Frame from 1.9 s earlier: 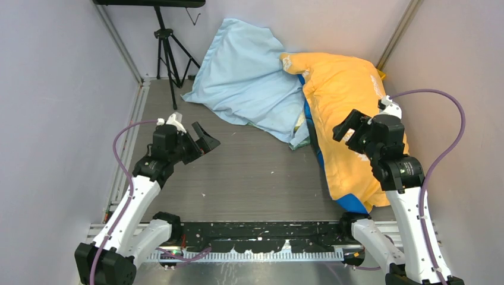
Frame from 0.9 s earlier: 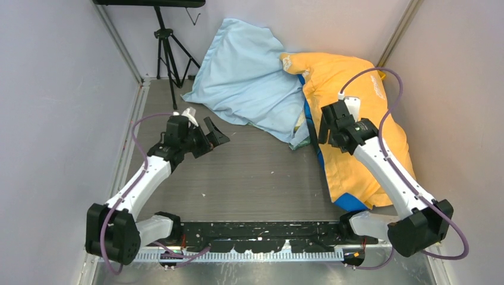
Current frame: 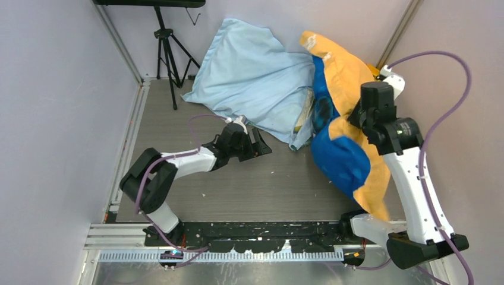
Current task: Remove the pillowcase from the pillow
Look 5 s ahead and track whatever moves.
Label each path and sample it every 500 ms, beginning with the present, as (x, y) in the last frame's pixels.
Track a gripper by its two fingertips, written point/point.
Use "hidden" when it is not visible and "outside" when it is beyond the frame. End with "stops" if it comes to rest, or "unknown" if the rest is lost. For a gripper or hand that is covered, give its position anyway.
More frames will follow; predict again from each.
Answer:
orange and blue pillowcase: (349, 126) (350, 130) (349, 134) (308, 139) (267, 149) (264, 151) (261, 149) (252, 142) (247, 154) (244, 161) (244, 161)
light blue cloth: (254, 81) (255, 80) (256, 76) (254, 74) (254, 74) (254, 74) (257, 74) (266, 74) (268, 76) stops
robot's left gripper: (257, 155)/(271, 150) (284, 137)/(285, 137) (302, 109)/(302, 108) (275, 102)/(280, 100) (203, 96)/(226, 90) (199, 150)/(219, 145) (209, 179)/(227, 171) (189, 138)/(203, 127) (189, 120)/(209, 115) (252, 141)/(273, 152) (241, 148)/(260, 152)
robot's right gripper: (355, 113)/(356, 114) (365, 95)/(366, 95) (371, 104)/(372, 104) (311, 91)/(312, 92) (248, 84)/(266, 90) (322, 81)/(342, 92) (317, 115)/(327, 120) (269, 141)/(269, 141) (273, 141)/(296, 140) (297, 160)/(322, 162) (315, 164)/(323, 167)

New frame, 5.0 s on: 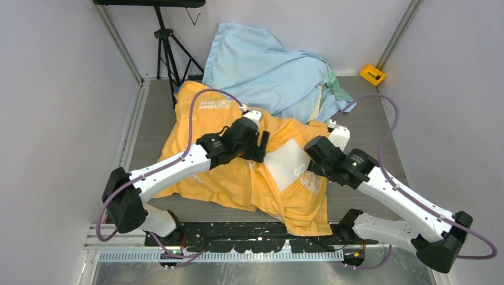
orange and blue pillowcase: (244, 161) (242, 160) (240, 159) (242, 159) (242, 159) (240, 159) (227, 154) (219, 150) (217, 149) (217, 148) (217, 142)
white pillow: (254, 160) (252, 159) (251, 158) (252, 158) (252, 158) (252, 159) (239, 154) (231, 150) (228, 149) (228, 149) (228, 144)
robot's left gripper: (245, 147)/(264, 153) (219, 146)/(234, 145) (239, 139)/(256, 142) (274, 160)/(292, 165) (274, 159)/(293, 163) (271, 163)/(296, 173) (261, 163)/(262, 163) (242, 152)/(243, 152) (248, 150)/(249, 149) (248, 149)/(249, 149) (243, 130)/(244, 129)
robot's right gripper: (312, 164)/(322, 166) (321, 171)/(323, 172) (300, 165)/(300, 165) (313, 163)/(314, 163) (321, 170)/(321, 170) (320, 171)/(320, 171) (307, 176)/(308, 176) (297, 172)/(300, 173) (271, 172)/(290, 174) (261, 185)/(278, 187) (277, 192)/(286, 194)

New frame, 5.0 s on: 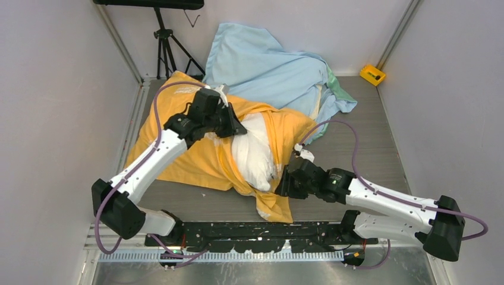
orange and blue pillowcase: (217, 142) (220, 140) (220, 139) (220, 140) (214, 151) (213, 154) (210, 154) (207, 153) (210, 157) (216, 163) (217, 165)
white pillow: (228, 144) (227, 143) (227, 143) (228, 145) (222, 155) (220, 157) (223, 157) (225, 157) (236, 159) (249, 171) (250, 172)
robot's left gripper: (244, 130)/(245, 130) (234, 133)/(235, 133) (226, 137)/(227, 137) (228, 144)/(229, 144) (230, 155)/(230, 155) (233, 156)/(233, 155) (232, 155)/(233, 155) (230, 155)/(231, 155) (242, 147)/(243, 147) (227, 147)/(243, 152) (230, 151)/(248, 159)
robot's right gripper: (276, 193)/(285, 194) (283, 177)/(289, 179) (290, 156)/(296, 160) (289, 152)/(306, 159) (286, 148)/(301, 147) (262, 150)/(281, 144) (286, 147)/(308, 146) (297, 151)/(314, 155) (273, 142)/(286, 147) (282, 126)/(300, 132) (296, 129)/(317, 133)

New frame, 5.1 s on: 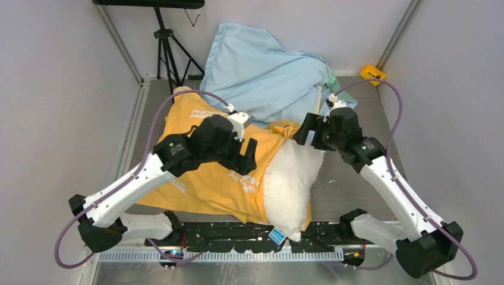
orange and blue pillowcase: (217, 165) (217, 165) (211, 162) (207, 157) (208, 153) (211, 150) (214, 146) (214, 146) (219, 146) (219, 146) (213, 145)
white pillow: (250, 172) (249, 172) (247, 164) (250, 157) (252, 150) (255, 142) (258, 135) (259, 136) (263, 138) (264, 144) (265, 156)
robot's left gripper: (237, 156)/(256, 166) (253, 164)/(265, 170) (226, 152)/(226, 152) (198, 151)/(198, 151) (215, 149)/(225, 147) (240, 183)/(258, 185) (251, 185)/(274, 193) (252, 164)/(271, 166) (218, 157)/(219, 157) (210, 158)/(212, 158) (205, 159)/(223, 160)
robot's right gripper: (294, 137)/(314, 141) (281, 173)/(302, 176) (294, 160)/(294, 160) (306, 145)/(306, 145) (304, 126)/(304, 127) (294, 112)/(295, 112) (293, 111)/(293, 111) (294, 112)/(295, 112) (319, 114)/(319, 115) (319, 127)/(319, 127) (305, 133)/(327, 136)

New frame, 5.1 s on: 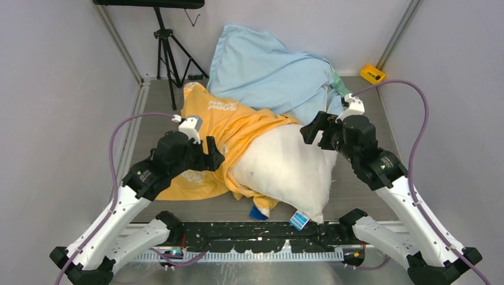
orange and blue pillowcase: (212, 145) (212, 145) (212, 145) (214, 142) (206, 132) (206, 133) (205, 133) (207, 121) (216, 92) (243, 100) (255, 108)
white pillow: (265, 157) (265, 157) (265, 157) (260, 160) (243, 164) (247, 165) (247, 167) (242, 163) (236, 151) (262, 153) (262, 161)
light blue cloth: (274, 77) (276, 78) (276, 78) (276, 78) (280, 80) (280, 80) (280, 80) (284, 81) (296, 82) (301, 83) (309, 87)
robot's left gripper: (205, 155)/(224, 157) (207, 140)/(228, 143) (207, 143)/(228, 144) (202, 170)/(219, 162) (185, 156)/(203, 146) (185, 156)/(203, 145) (209, 163)/(221, 151) (206, 148)/(207, 147) (209, 115)/(210, 114) (228, 126)/(229, 125) (239, 133)/(241, 133)
robot's right gripper: (302, 129)/(323, 133) (279, 130)/(301, 132) (322, 122)/(345, 130) (288, 155)/(307, 156) (263, 177)/(282, 169) (269, 130)/(289, 130) (257, 146)/(266, 146) (256, 134)/(257, 134) (262, 143)/(262, 143) (284, 132)/(285, 132) (270, 166)/(271, 166)

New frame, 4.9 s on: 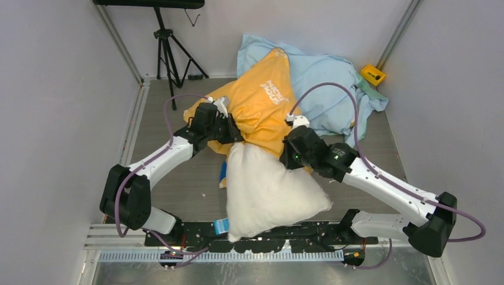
orange and blue pillowcase: (254, 106) (257, 114) (256, 118) (256, 119) (256, 118) (256, 116) (262, 107) (258, 104) (257, 100) (262, 101) (263, 103)
white pillow: (265, 161) (241, 158) (234, 159) (234, 159) (233, 158) (231, 158) (239, 159) (246, 164) (253, 163) (269, 166) (279, 167)
robot's left gripper: (244, 137)/(245, 137) (208, 117)/(229, 117) (224, 150)/(247, 156) (226, 175)/(250, 185) (227, 177)/(236, 180) (225, 173)/(226, 174) (235, 179)/(235, 179) (251, 195)/(251, 196) (258, 194)/(259, 195) (282, 178)/(283, 178) (265, 131)/(284, 140)
robot's right gripper: (281, 160)/(282, 160) (245, 175)/(264, 167) (261, 166)/(280, 164) (261, 167)/(264, 167) (264, 160)/(267, 160) (272, 149)/(273, 149) (298, 122)/(299, 123) (295, 110)/(296, 110) (297, 96)/(298, 96) (300, 50)/(313, 61) (303, 91)/(318, 101)

